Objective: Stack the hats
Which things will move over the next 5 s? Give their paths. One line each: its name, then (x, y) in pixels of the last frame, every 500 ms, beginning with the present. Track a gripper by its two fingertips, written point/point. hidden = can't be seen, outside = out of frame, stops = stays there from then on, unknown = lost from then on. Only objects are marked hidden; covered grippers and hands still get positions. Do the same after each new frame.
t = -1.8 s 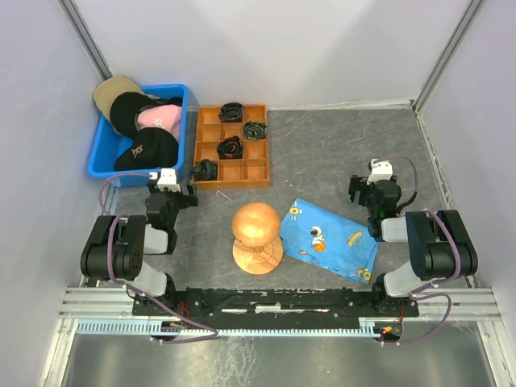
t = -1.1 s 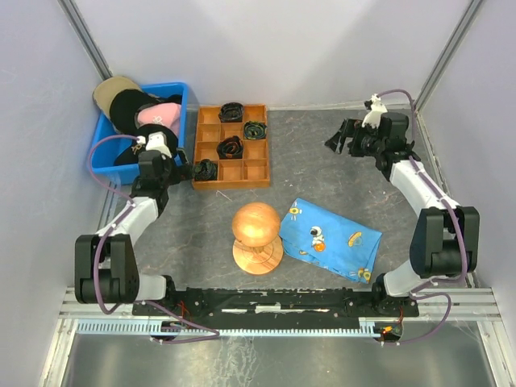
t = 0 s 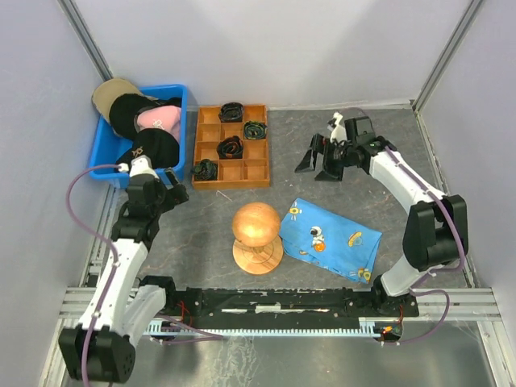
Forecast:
blue printed cloth: (330, 240) (330, 240) (329, 237) (332, 204) (341, 151) stops
robot's left gripper: (159, 198)/(182, 187) (165, 161)/(189, 148) (198, 125)/(219, 116) (201, 112)/(224, 104) (201, 116)/(225, 108) (204, 151)/(225, 143) (223, 215)/(243, 212) (224, 225)/(243, 220) (221, 242)/(221, 242) (225, 270)/(225, 270) (233, 266)/(233, 266)
robot's right gripper: (297, 171)/(315, 178) (312, 228)/(336, 233) (319, 234)/(344, 238) (318, 203)/(342, 208) (359, 126)/(381, 133) (342, 119)/(366, 127) (309, 174)/(329, 179) (309, 215)/(324, 219) (293, 244)/(296, 245) (279, 266)/(280, 266) (265, 275)/(265, 275)

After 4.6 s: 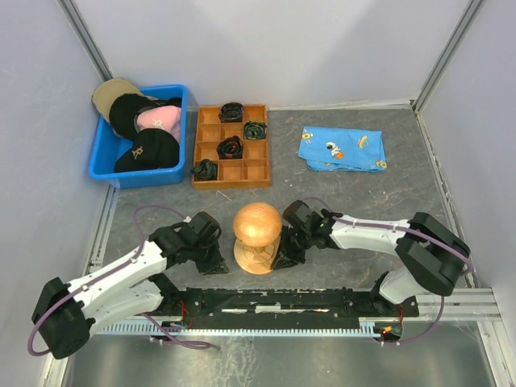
wooden hat stand: (257, 238) (255, 235) (280, 211) (298, 190) (302, 182) stops
robot's left gripper: (228, 270)/(228, 270) (236, 267)/(236, 267) (263, 242)/(263, 242) (281, 228)/(281, 228) (271, 217)/(271, 217) (242, 208)/(242, 208) (181, 158)/(198, 142) (148, 130)/(165, 113) (151, 142)/(170, 131) (158, 141)/(162, 139) (161, 126)/(163, 124)
robot's right gripper: (272, 268)/(273, 268) (265, 276)/(265, 276) (284, 248)/(285, 249) (299, 232)/(300, 232) (304, 224)/(305, 225) (318, 225)/(322, 227) (315, 202)/(336, 210) (298, 190)/(313, 195) (297, 190)/(314, 193) (302, 193)/(320, 195) (306, 188)/(326, 188)

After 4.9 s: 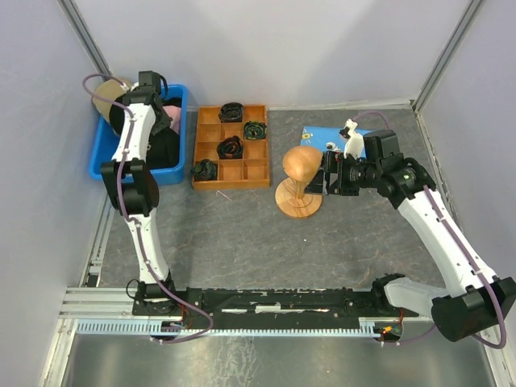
black cap with gold R: (151, 148) (177, 97) (221, 86) (257, 77) (253, 77) (250, 75) (253, 73) (258, 71) (257, 70) (266, 70) (307, 50)
robot's left gripper: (161, 132)/(164, 131) (161, 81)/(163, 77) (201, 70)/(201, 66) (230, 60)/(228, 54) (226, 61)/(224, 55) (225, 61)/(224, 56) (228, 52)/(226, 47) (235, 53)/(234, 48) (234, 51)/(232, 46) (237, 56)/(235, 48) (223, 67)/(221, 44)
robot's right gripper: (306, 189)/(325, 190) (296, 178)/(313, 176) (282, 161)/(302, 151) (271, 142)/(292, 130) (271, 132)/(293, 119) (271, 132)/(293, 120) (272, 134)/(294, 122) (262, 128)/(284, 117) (261, 114)/(272, 109) (269, 116)/(269, 116) (298, 92)/(298, 92)

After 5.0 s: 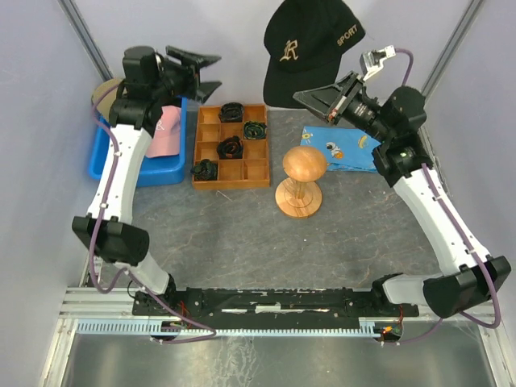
black cap with gold R: (311, 48) (321, 85) (323, 118) (311, 144) (305, 162) (306, 176) (302, 187) (300, 190) (297, 190) (299, 184) (301, 182)
robot's left gripper: (221, 81)/(221, 59) (206, 126)/(210, 107) (206, 134)/(211, 115) (206, 138)/(211, 120) (205, 140)/(210, 122) (204, 142)/(211, 124) (204, 144)/(211, 127) (203, 144)/(210, 127) (203, 146)/(210, 129) (201, 157)/(210, 142) (169, 152)/(179, 136)
robot's right gripper: (296, 94)/(296, 94) (322, 114)/(322, 114) (321, 146)/(321, 146) (312, 164)/(312, 164) (308, 187)/(308, 187) (308, 206)/(308, 206) (307, 217)/(305, 228) (311, 219)/(310, 227) (317, 219)/(315, 231) (325, 216)/(332, 231) (345, 174)/(359, 184)

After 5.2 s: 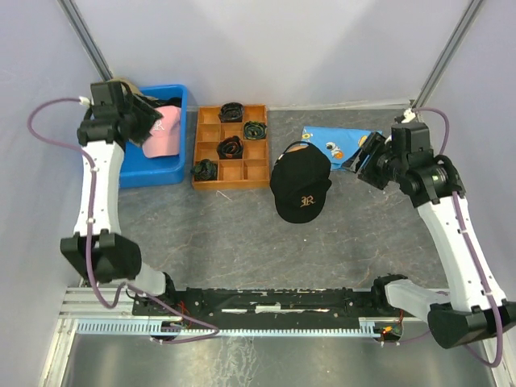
pink cap: (160, 131) (160, 131) (160, 131) (160, 131) (160, 132) (160, 133) (160, 123) (169, 101) (220, 92) (284, 96) (293, 101)
robot's left gripper: (151, 133)/(161, 116) (139, 123)/(149, 109) (148, 115)/(155, 102) (157, 121)/(165, 109) (160, 120)/(162, 117) (162, 125)/(162, 125) (153, 111)/(153, 111) (155, 86)/(155, 86) (197, 57)/(197, 57) (265, 78)/(265, 78) (274, 84)/(274, 84)
robot's right gripper: (344, 165)/(359, 174) (337, 155)/(351, 164) (350, 148)/(363, 158) (351, 145)/(363, 155) (350, 144)/(363, 155) (350, 144)/(362, 155) (346, 145)/(357, 155) (342, 140)/(353, 149) (329, 138)/(337, 144) (323, 128)/(325, 135) (324, 128)/(324, 128)

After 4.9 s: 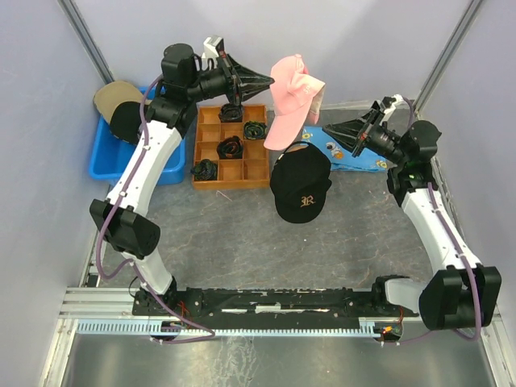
pink cap: (293, 101) (297, 106) (299, 108) (297, 109) (299, 98) (304, 104) (304, 110) (302, 110) (299, 111) (301, 120) (288, 132)
robot's left gripper: (273, 82)/(273, 82) (278, 87)/(278, 87) (282, 90)/(282, 90) (282, 89)/(282, 89) (284, 80)/(284, 80) (290, 87)/(290, 87) (289, 93)/(289, 93) (288, 93)/(288, 93) (288, 94)/(288, 94) (277, 108)/(277, 108) (271, 116)/(271, 116)
robot's right gripper: (324, 127)/(324, 127) (330, 116)/(325, 127) (339, 101)/(329, 113) (344, 104)/(333, 115) (341, 109)/(329, 121) (334, 107)/(323, 121) (336, 102)/(324, 116) (338, 99)/(324, 115) (323, 107)/(322, 109) (318, 96)/(318, 96) (313, 129)/(313, 129)

